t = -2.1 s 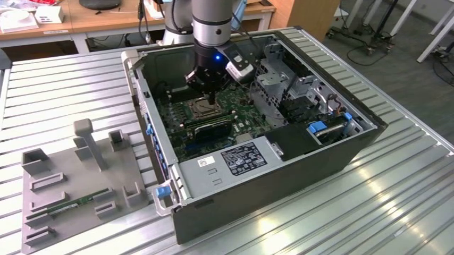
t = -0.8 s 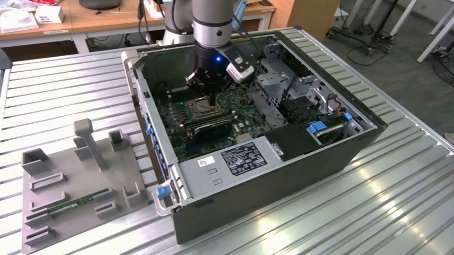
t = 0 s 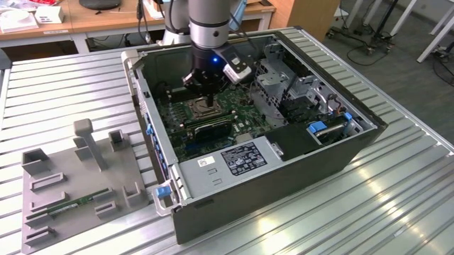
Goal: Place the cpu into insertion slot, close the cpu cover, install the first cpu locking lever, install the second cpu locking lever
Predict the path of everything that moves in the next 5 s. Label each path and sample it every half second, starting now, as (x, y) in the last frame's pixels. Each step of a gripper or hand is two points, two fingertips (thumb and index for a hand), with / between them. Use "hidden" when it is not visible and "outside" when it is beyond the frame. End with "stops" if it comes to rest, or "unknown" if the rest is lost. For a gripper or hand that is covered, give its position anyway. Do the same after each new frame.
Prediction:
human hand: outside outside outside outside (387, 26)/(389, 32) (379, 21)/(383, 25) outside outside outside outside outside

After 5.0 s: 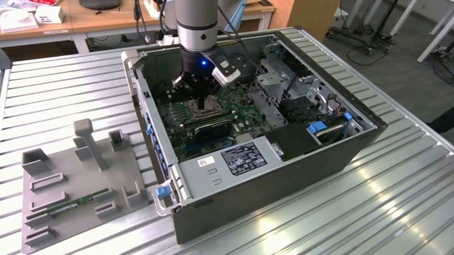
gripper: (202, 111)/(202, 111) (202, 111)/(202, 111) (202, 112)/(201, 112) (202, 113)/(201, 113) (201, 115)/(201, 115) (200, 116)/(200, 116) (199, 118)/(199, 118) stops

